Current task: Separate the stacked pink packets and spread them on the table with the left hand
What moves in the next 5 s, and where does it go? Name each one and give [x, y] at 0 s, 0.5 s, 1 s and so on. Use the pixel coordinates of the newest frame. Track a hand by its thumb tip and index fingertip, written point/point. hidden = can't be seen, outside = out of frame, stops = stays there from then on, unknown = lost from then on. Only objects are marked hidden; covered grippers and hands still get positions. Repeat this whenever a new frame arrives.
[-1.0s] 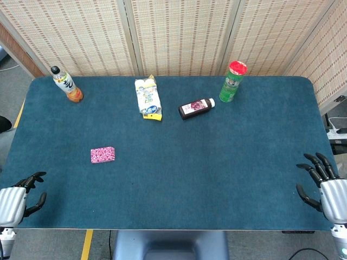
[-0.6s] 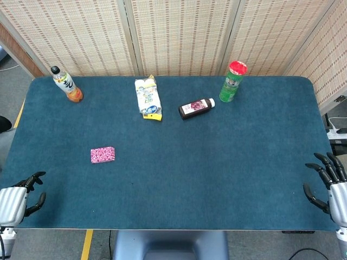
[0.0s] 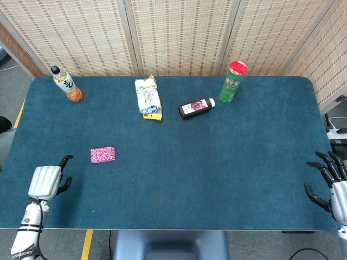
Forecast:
left robot hand: [70, 177]/[73, 156] [101, 169]/[101, 147] [106, 166]/[104, 147] [106, 162]/[104, 145] [104, 162]/[101, 143] [104, 162]/[101, 144] [105, 162]/[101, 144] [105, 162]/[101, 145] [105, 163]/[101, 145] [104, 163]/[101, 145] [98, 164]/[95, 145]

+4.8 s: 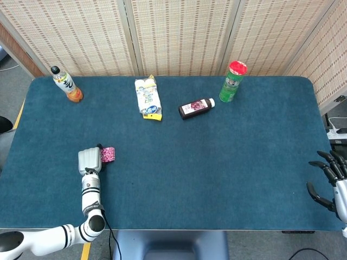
pink patterned packet: [102, 155] [89, 157] [65, 158] [70, 161] hidden [70, 161] stops
pink patterned packet: hidden [104, 155] [104, 155] [104, 155] [104, 155] [104, 155] [104, 155] [104, 155] [104, 155] [103, 155] [91, 168]
left robot hand: [104, 163]/[100, 145] [89, 165]/[86, 146] [65, 166]/[62, 147] [70, 170]/[69, 151] [88, 166]/[87, 145] [101, 165]/[100, 145] [104, 164]/[103, 144] [104, 163]/[103, 145] [105, 163]/[103, 145] [104, 163]/[102, 144] [91, 177]/[90, 157]

